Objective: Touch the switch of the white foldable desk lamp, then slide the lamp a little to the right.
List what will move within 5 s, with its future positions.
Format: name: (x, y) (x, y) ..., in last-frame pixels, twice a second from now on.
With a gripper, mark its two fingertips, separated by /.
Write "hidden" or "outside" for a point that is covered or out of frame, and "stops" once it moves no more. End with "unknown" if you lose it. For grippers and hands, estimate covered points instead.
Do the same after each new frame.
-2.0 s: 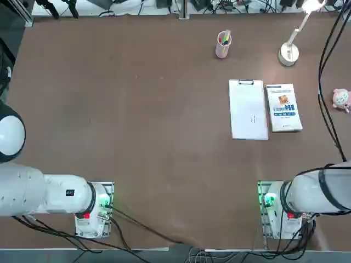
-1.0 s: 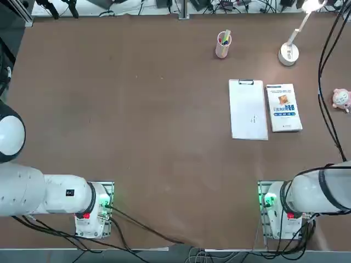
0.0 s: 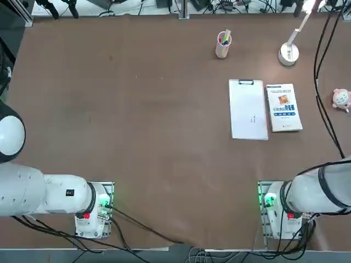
right gripper: (296, 16)/(315, 12) (291, 23)/(310, 17) (285, 32)/(303, 26) (280, 43)/(296, 36) (279, 50)/(292, 44) (279, 53)/(288, 50) (280, 56)/(285, 54) (281, 57)/(284, 56) stops

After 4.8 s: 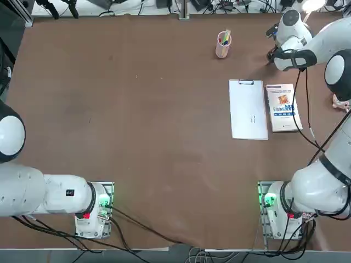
right gripper: (282, 58)/(285, 56) (282, 58)/(285, 56) (282, 58)/(285, 56) (283, 58)/(285, 56) (284, 58)/(286, 56) (284, 57)/(286, 56) (281, 51)/(284, 50) (280, 38)/(282, 37) (281, 33)/(286, 32) (283, 29)/(289, 27) (285, 26)/(292, 23)

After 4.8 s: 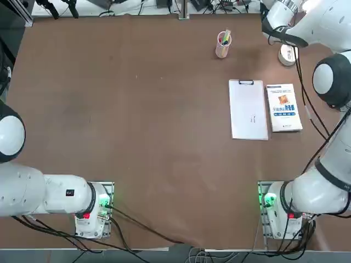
right gripper: (284, 26)/(290, 24) (286, 25)/(295, 22) (288, 24)/(299, 21) (290, 24)/(303, 20) (292, 25)/(305, 21) (294, 26)/(307, 22) (296, 27)/(307, 23) (298, 27)/(306, 24) (302, 26)/(305, 25) (303, 25)/(305, 24) (305, 24)/(308, 23)

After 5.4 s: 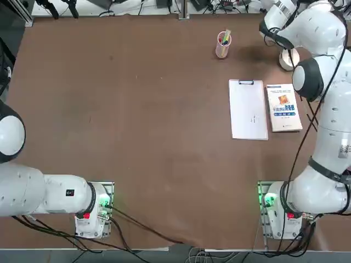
right gripper: (308, 26)/(310, 25) (312, 25)/(314, 24) (312, 25)/(314, 24) (312, 25)/(314, 24) (311, 27)/(314, 25) (311, 28)/(314, 27) (311, 30)/(314, 28) (310, 31)/(313, 30) (310, 32)/(313, 31) (310, 32)/(314, 31) (307, 32)/(316, 29)

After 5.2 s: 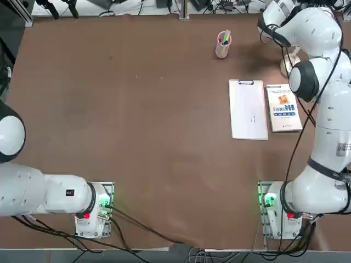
right gripper: (304, 32)/(318, 28) (292, 28)/(309, 23) (283, 24)/(302, 18) (277, 19)/(297, 13) (280, 13)/(303, 10) (279, 15)/(301, 12) (278, 18)/(300, 14) (278, 17)/(299, 14) (277, 14)/(298, 10) (284, 10)/(306, 7) (286, 8)/(308, 7)

